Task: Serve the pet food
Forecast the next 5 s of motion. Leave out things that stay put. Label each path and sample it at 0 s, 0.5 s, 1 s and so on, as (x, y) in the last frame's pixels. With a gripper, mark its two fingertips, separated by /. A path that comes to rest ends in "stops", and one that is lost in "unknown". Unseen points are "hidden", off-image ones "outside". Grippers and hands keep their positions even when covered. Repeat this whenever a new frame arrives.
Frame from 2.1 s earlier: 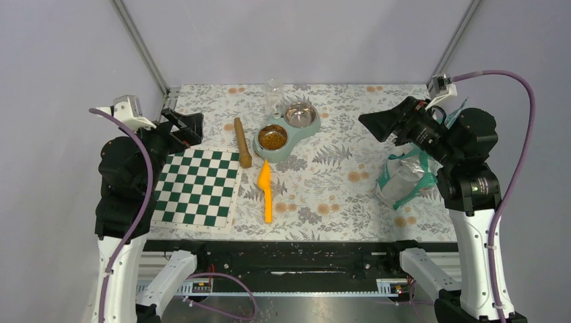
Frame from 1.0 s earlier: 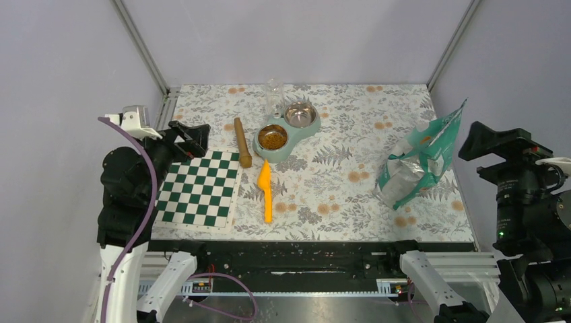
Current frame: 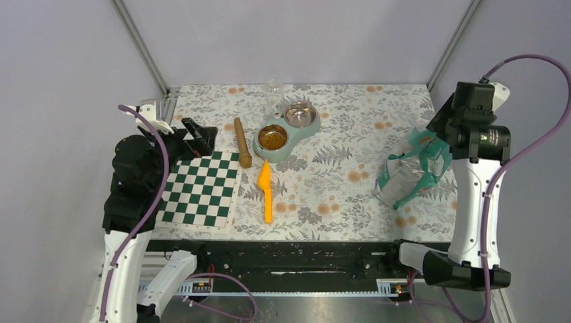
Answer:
teal pet food bag: (417, 165) (409, 163) (378, 160) (358, 167) (360, 166) (362, 165) (362, 165) (356, 165) (348, 165) (343, 163) (341, 160)
robot's left gripper: (189, 129)/(217, 127) (187, 128)/(216, 126) (196, 126)/(223, 126) (209, 132)/(233, 133) (225, 138)/(245, 137) (238, 142)/(257, 141) (271, 158)/(287, 161) (299, 176)/(313, 177) (309, 179)/(319, 179) (304, 163)/(312, 163) (308, 164)/(311, 163)
robot's right gripper: (439, 126)/(458, 137) (428, 126)/(428, 126) (390, 134)/(390, 134) (373, 134)/(373, 134) (357, 122)/(382, 131) (402, 120)/(427, 131) (403, 164)/(409, 167) (374, 190)/(385, 199) (364, 189)/(377, 200) (367, 171)/(379, 181) (366, 160)/(379, 169)

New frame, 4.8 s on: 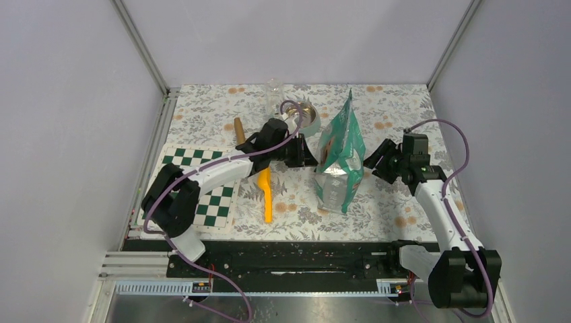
robot's left gripper: (316, 165)/(318, 165) (292, 126)/(306, 127) stops
robot's right gripper: (362, 163)/(372, 172) (367, 138)/(378, 144) (361, 141)/(367, 145) (359, 139)/(361, 141) (364, 132)/(369, 137) (358, 140)/(361, 143) (359, 142)/(363, 146) (361, 142)/(365, 145) (358, 143)/(363, 148) (359, 140)/(363, 144) (356, 142)/(357, 143)

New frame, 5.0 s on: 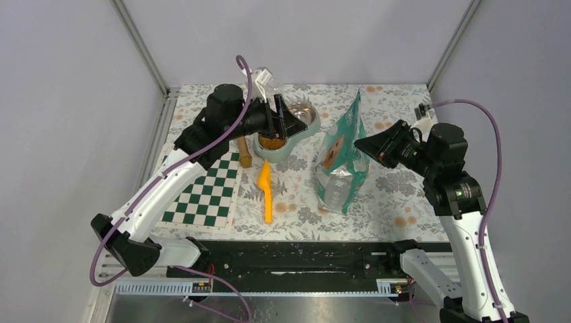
robot's left gripper: (293, 124)/(307, 126) (293, 124)/(307, 126) (295, 126)/(309, 128) (306, 130)/(320, 131) (340, 130)/(350, 129) (348, 128)/(349, 128) (346, 125)/(351, 126) (346, 123)/(358, 123) (349, 123)/(354, 124) stops
robot's right gripper: (356, 142)/(357, 143) (354, 139)/(356, 141) (351, 133)/(354, 137) (352, 134)/(352, 134) (347, 134)/(347, 134) (351, 135)/(351, 135) (357, 135)/(357, 135) (350, 133)/(350, 133) stops

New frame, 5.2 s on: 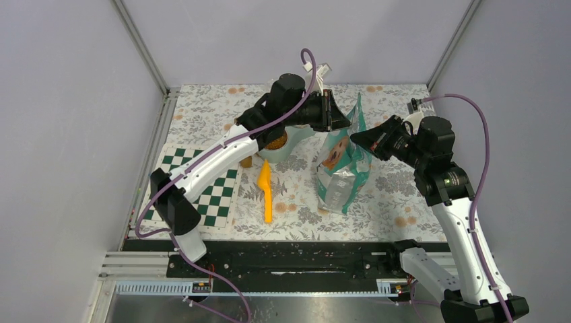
robot's left gripper: (350, 125)/(352, 125) (352, 127)/(353, 127) (354, 127)/(354, 127) (356, 126)/(356, 126) (356, 127)/(356, 127) (355, 128)/(355, 128) (356, 129)/(356, 129) (350, 129)/(350, 129) (356, 127)/(357, 127) (359, 128)/(360, 128) (361, 129)/(361, 129)
robot's right gripper: (352, 136)/(352, 136) (354, 132)/(363, 141) (351, 121)/(362, 131) (358, 114)/(365, 121) (362, 121)/(362, 121) (357, 122)/(357, 122) (362, 123)/(362, 123) (372, 134)/(372, 134) (354, 122)/(368, 131) (358, 124)/(361, 126) (365, 127)/(365, 127)

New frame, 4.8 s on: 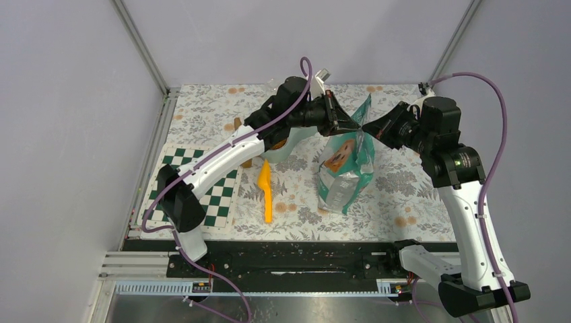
teal pet food bag: (348, 161) (348, 161) (348, 161) (347, 161) (348, 161) (349, 161) (348, 161) (347, 160) (352, 158) (372, 150) (371, 150)
robot's left gripper: (361, 129)/(361, 128) (361, 128)/(361, 128) (361, 130)/(361, 130) (353, 130)/(356, 129) (354, 131)/(355, 131) (350, 133)/(350, 133) (353, 132)/(360, 133) (358, 134)/(359, 134) (336, 123)/(336, 123) (349, 119)/(350, 119) (336, 119)/(350, 120)
robot's right gripper: (364, 126)/(364, 126) (362, 125)/(368, 128) (362, 126)/(362, 126) (358, 126)/(358, 126) (363, 129)/(363, 129) (374, 134)/(374, 134) (368, 132)/(369, 132) (365, 134)/(365, 134) (387, 130)/(387, 130) (409, 113)/(409, 113) (393, 123)/(419, 127)

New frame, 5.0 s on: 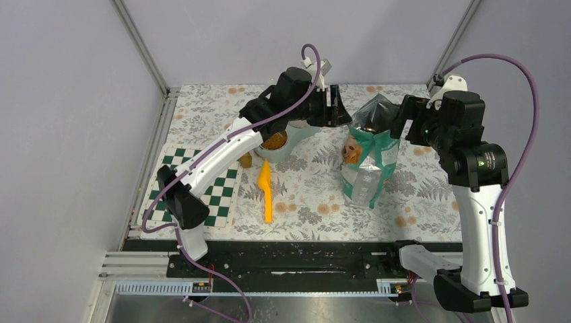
orange plastic scoop: (266, 188) (266, 188) (266, 188) (266, 188) (268, 188) (286, 143) (320, 138) (330, 143) (332, 138) (338, 119) (344, 102)
robot's left gripper: (335, 119)/(351, 119) (300, 99)/(319, 99) (253, 181)/(273, 179) (260, 198)/(274, 198) (267, 199)/(271, 199) (282, 161)/(287, 161) (314, 158)/(315, 161) (318, 166)/(318, 170) (319, 157)/(320, 171) (301, 122)/(310, 126) (302, 110)/(307, 105)
robot's right gripper: (392, 123)/(419, 127) (387, 119)/(415, 123) (382, 127)/(407, 127) (377, 130)/(401, 131) (377, 131)/(400, 132) (371, 130)/(394, 131) (358, 114)/(371, 111) (342, 113)/(349, 107) (345, 115)/(345, 115) (367, 102)/(367, 102) (372, 96)/(372, 96)

